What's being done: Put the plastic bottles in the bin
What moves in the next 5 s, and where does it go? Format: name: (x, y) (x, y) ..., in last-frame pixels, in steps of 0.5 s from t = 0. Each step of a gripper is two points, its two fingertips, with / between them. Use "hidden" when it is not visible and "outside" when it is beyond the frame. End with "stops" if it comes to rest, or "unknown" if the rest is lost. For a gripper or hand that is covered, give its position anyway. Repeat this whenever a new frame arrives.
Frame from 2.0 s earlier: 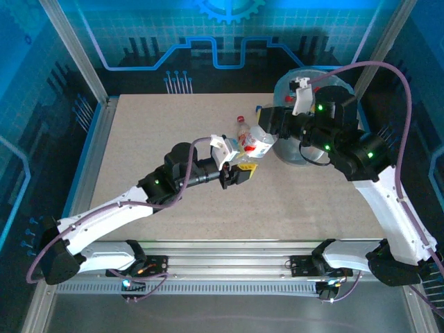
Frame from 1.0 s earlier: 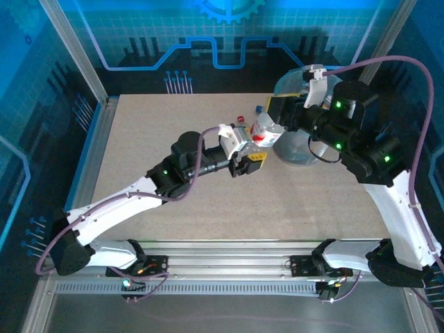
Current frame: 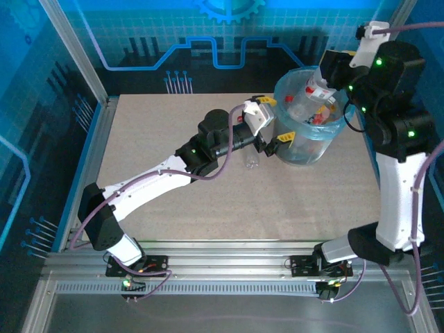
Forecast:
clear bottle with white cap and red-white label: (312, 95) (313, 101) (310, 99) (303, 98) (296, 97) (305, 99) (307, 99) stops
robot's left gripper: (275, 104)/(293, 131) (237, 103)/(259, 124) (206, 118)/(230, 128) (205, 119)/(229, 129) (204, 122)/(228, 130) (205, 128)/(228, 135) (214, 128)/(236, 132) (219, 135)/(240, 136) (222, 146)/(242, 144) (234, 149)/(256, 148) (241, 147)/(263, 146)
robot's right gripper: (329, 54)/(341, 55) (307, 56)/(319, 54) (307, 67)/(318, 66) (299, 67)/(321, 64) (283, 78)/(295, 75) (302, 94)/(312, 94) (298, 90)/(319, 91) (304, 101)/(326, 105) (288, 129)/(311, 131) (283, 145)/(306, 144) (289, 146)/(313, 143)

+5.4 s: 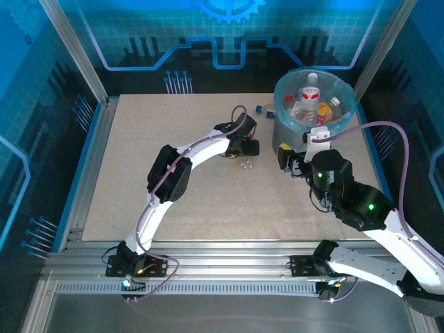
cola bottle with red cap: (246, 143) (241, 131) (237, 119) (250, 108) (264, 97) (277, 89) (288, 83) (296, 82) (298, 86) (297, 88) (293, 83)
robot's left gripper: (235, 152)/(253, 152) (227, 157)/(238, 156) (228, 138)/(239, 143) (239, 138)/(248, 147) (236, 131)/(254, 149) (224, 120)/(247, 139) (214, 121)/(239, 136) (210, 124)/(235, 136) (211, 127)/(235, 136) (212, 130)/(235, 137) (210, 132)/(234, 137)
robot's right gripper: (285, 145)/(309, 141) (277, 137)/(302, 133) (258, 107)/(282, 101) (238, 113)/(260, 107) (240, 108)/(255, 104) (281, 54)/(302, 52) (278, 54)/(296, 51) (296, 67)/(312, 68) (296, 77)/(312, 78) (294, 80)/(316, 83) (297, 86)/(325, 90)

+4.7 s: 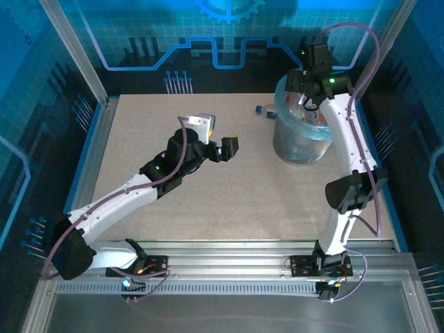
robot's left gripper: (212, 131)/(235, 137) (208, 133)/(231, 137) (198, 137)/(222, 138) (198, 141)/(221, 140) (198, 144)/(221, 141) (209, 144)/(231, 141) (235, 121)/(257, 119) (235, 109)/(248, 101) (245, 114)/(252, 101) (253, 116)/(260, 104) (228, 115)/(241, 108)
robot's right gripper: (294, 82)/(318, 85) (299, 93)/(326, 99) (279, 104)/(301, 107) (250, 119)/(274, 119) (252, 121)/(276, 121) (252, 123)/(278, 122) (263, 120)/(289, 118) (248, 125)/(273, 120) (235, 128)/(258, 122) (234, 128)/(256, 123) (224, 120)/(243, 114)

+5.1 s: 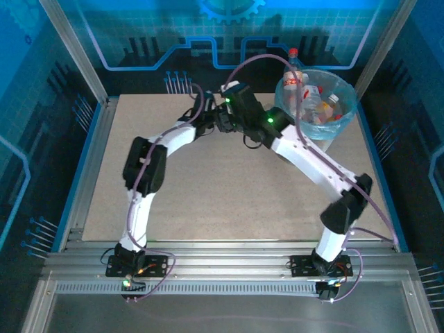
robot's left gripper: (217, 118)/(230, 110) (174, 129)/(189, 121) (169, 131)/(185, 123) (170, 134)/(187, 126) (170, 134)/(187, 126) (171, 134)/(188, 127) (173, 137)/(189, 129) (173, 140)/(190, 133) stops
robot's right gripper: (222, 117)/(237, 112) (223, 115)/(235, 110) (249, 110)/(262, 105) (259, 113)/(273, 107) (261, 115)/(277, 108) (260, 120)/(276, 112) (263, 121)/(279, 111) (264, 121)/(275, 112) (261, 122)/(269, 116) (253, 122)/(263, 115) (252, 112)/(263, 106)

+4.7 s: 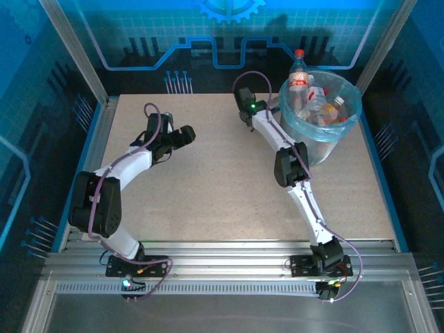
robot's right gripper: (253, 116)/(263, 109) (252, 117)/(262, 110) (252, 116)/(262, 109) (257, 112)/(266, 105) (259, 112)/(265, 105) (260, 113)/(267, 107) (262, 114)/(267, 109) (266, 119)/(272, 114) (269, 116)/(276, 111) (264, 115)/(274, 108) (260, 111)/(272, 101)

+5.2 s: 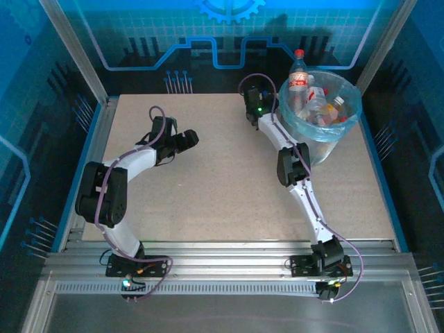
clear bottle with white cap and red-white label: (316, 101) (318, 101) (323, 101) (323, 102) (324, 102) (326, 103) (325, 103) (328, 103) (331, 103) stops
cola bottle with red cap: (298, 83) (300, 83) (305, 83) (305, 83) (306, 83) (312, 83) (310, 84) (311, 85) (315, 85) stops
clear bottle with blue cap: (275, 100) (278, 99) (280, 96) (280, 96) (280, 96) (280, 96) (280, 96) (281, 96) (282, 96) (272, 98) (262, 101)
bin with blue liner: (317, 117) (318, 117) (322, 117) (323, 118) (323, 118) (323, 118) (324, 118) (326, 118) (329, 119) stops
robot's left gripper: (179, 146)/(194, 139) (179, 146)/(195, 138) (179, 146)/(195, 138) (179, 146)/(195, 138) (179, 146)/(195, 138) (180, 143)/(195, 136) (180, 144)/(196, 136) (180, 143)/(196, 135) (181, 143)/(197, 135) (181, 142)/(197, 135) (178, 131)/(194, 124)
robot's right gripper: (261, 111)/(273, 101) (266, 113)/(281, 106) (271, 117)/(286, 111) (263, 112)/(279, 107) (258, 110)/(273, 113) (254, 104)/(266, 112) (256, 106)/(266, 116) (258, 102)/(267, 113) (263, 102)/(268, 110) (264, 105)/(266, 109) (240, 116)/(244, 119)

